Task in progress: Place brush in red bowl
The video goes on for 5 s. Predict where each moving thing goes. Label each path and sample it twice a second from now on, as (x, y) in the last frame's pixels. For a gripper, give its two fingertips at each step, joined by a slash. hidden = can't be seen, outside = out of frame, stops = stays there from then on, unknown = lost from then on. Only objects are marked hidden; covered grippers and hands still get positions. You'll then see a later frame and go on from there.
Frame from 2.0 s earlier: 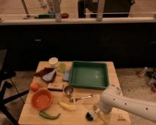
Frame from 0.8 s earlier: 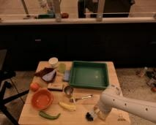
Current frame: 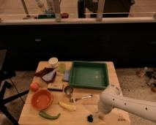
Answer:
white dish brush with black bristles: (100, 113) (100, 112) (97, 110) (94, 108) (91, 107) (88, 105) (86, 103) (81, 103) (77, 102) (73, 101) (68, 101)
robot's right gripper: (100, 113)/(100, 112) (100, 112)/(99, 111) (99, 110)/(98, 109) (98, 109)/(97, 107) (97, 107)/(96, 106) (92, 104)/(91, 103) (86, 102)/(85, 101) (81, 101)/(81, 100) (76, 101)/(75, 100) (71, 101)/(70, 100) (65, 101)/(65, 100)

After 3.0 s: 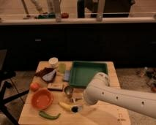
white dish brush with black bristles: (86, 103) (81, 103) (77, 102) (73, 101) (68, 101) (64, 100) (60, 99) (55, 99) (51, 98) (47, 97) (42, 97)
robot's right gripper: (86, 102)/(85, 101) (81, 101)/(81, 100) (76, 101)/(75, 100) (71, 101)/(70, 100) (65, 101)/(65, 100) (60, 100)/(59, 100) (56, 100)/(55, 99) (53, 99)/(52, 98) (48, 99)/(48, 98) (44, 98)/(43, 97) (42, 96)/(42, 96)

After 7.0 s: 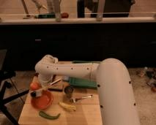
white dish brush with black bristles: (45, 88) (46, 88) (46, 88) (44, 89) (42, 91) (40, 94) (39, 98) (39, 97) (40, 96) (40, 95) (41, 94)
robot's right gripper: (44, 89)/(43, 88) (45, 88)/(44, 87) (45, 88)/(45, 87) (43, 90)/(42, 89) (42, 91)/(41, 90) (40, 95)/(39, 94) (38, 99)/(38, 98) (38, 100)/(38, 99) (40, 97)/(39, 95) (41, 92)/(40, 91) (42, 89)/(41, 88)

